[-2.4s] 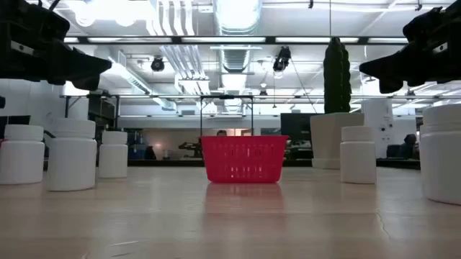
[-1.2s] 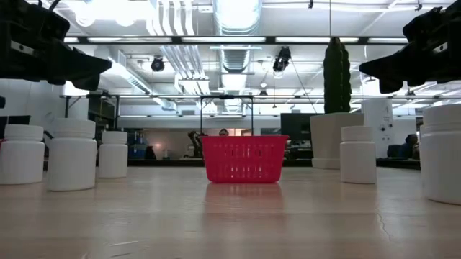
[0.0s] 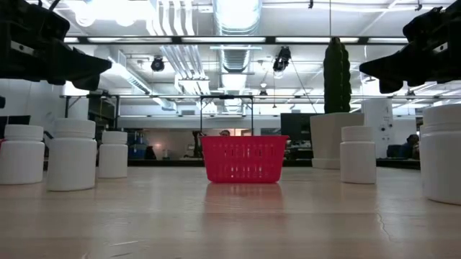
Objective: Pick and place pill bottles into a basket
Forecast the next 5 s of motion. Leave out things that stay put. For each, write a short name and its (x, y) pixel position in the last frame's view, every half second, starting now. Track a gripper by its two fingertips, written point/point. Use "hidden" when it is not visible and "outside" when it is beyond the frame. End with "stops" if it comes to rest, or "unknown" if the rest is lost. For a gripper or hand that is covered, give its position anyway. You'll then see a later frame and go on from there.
robot's right gripper: (360, 69)/(360, 69) (360, 69)/(360, 69) (360, 69)/(360, 69) (360, 69)/(360, 69) (360, 69)/(360, 69) (360, 69)/(360, 69) (360, 68)/(360, 68) (360, 68)/(360, 68) (360, 51)/(360, 51) outside outside

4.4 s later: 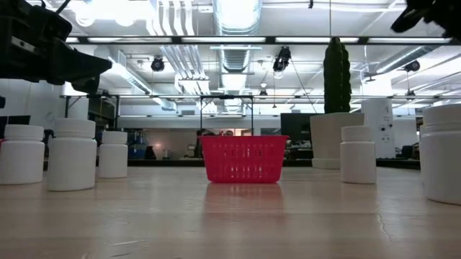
robot's right gripper: outside outside outside outside outside outside (373, 4)/(373, 4) (413, 30)/(413, 30) (431, 39)/(431, 39) (434, 63)/(434, 63) (428, 67)/(428, 67)

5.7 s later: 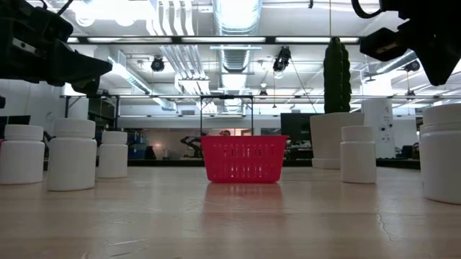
robot's right gripper: (439, 84)/(439, 84) (434, 79)/(434, 79) (435, 82)/(435, 82) (436, 82)/(427, 84) (448, 79)/(417, 86) (455, 81)/(415, 90) (452, 98)/(411, 105) (447, 100)/(408, 107) (454, 119)/(414, 123) (460, 128)/(418, 133) outside/(421, 138)

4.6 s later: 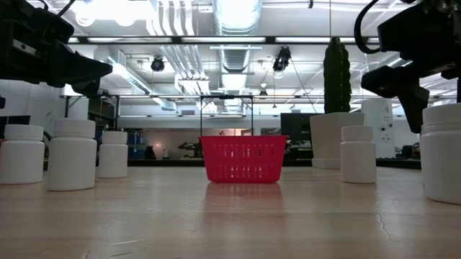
white pill bottle: hidden hidden hidden hidden hidden (384, 109) (333, 114) (282, 103) (262, 113) (260, 123) (258, 132)
robot's left gripper: (108, 75)/(108, 75) (108, 75)/(108, 75) (108, 75)/(108, 75) (108, 75)/(108, 75) (108, 75)/(108, 75) (108, 75)/(108, 75) (109, 79)/(109, 79) (110, 88)/(110, 88) stops
robot's right gripper: (460, 128)/(418, 133) outside/(421, 140) outside/(422, 141) (456, 139)/(426, 141) (452, 131)/(423, 133) (388, 96)/(372, 98) (333, 103)/(324, 104) (283, 93)/(275, 96) (262, 99)/(255, 100) (259, 111)/(252, 112) (261, 121)/(253, 121)

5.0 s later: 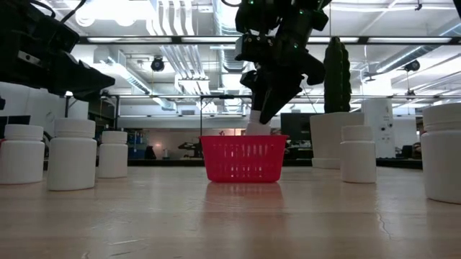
white pill bottle: (258, 132) (260, 137) (262, 140) (262, 140) (249, 151) stops
robot's right gripper: (261, 121)/(253, 121) (263, 127)/(255, 126) (265, 129)/(257, 128) (265, 129)/(257, 128) (266, 130)/(256, 128) (259, 120)/(250, 119) (271, 117)/(260, 118) (273, 129)/(261, 129) (273, 132)/(262, 133) (263, 130)/(253, 130) (263, 131)/(253, 130)

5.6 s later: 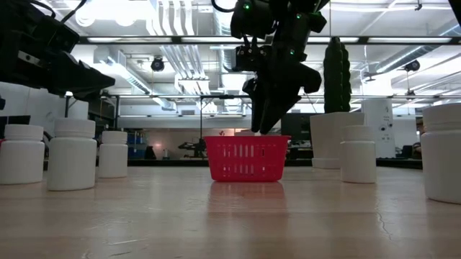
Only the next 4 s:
white pill bottle: (246, 152) (245, 152) (244, 152) (243, 152) (243, 152) (242, 152) (237, 153) stops
robot's right gripper: (261, 131)/(254, 130) (266, 134)/(260, 132) (267, 134)/(261, 133) (266, 137)/(260, 137) (265, 141)/(259, 140) (260, 139)/(253, 139) (256, 138)/(251, 138) (260, 138)/(253, 139) (248, 132)/(241, 133)

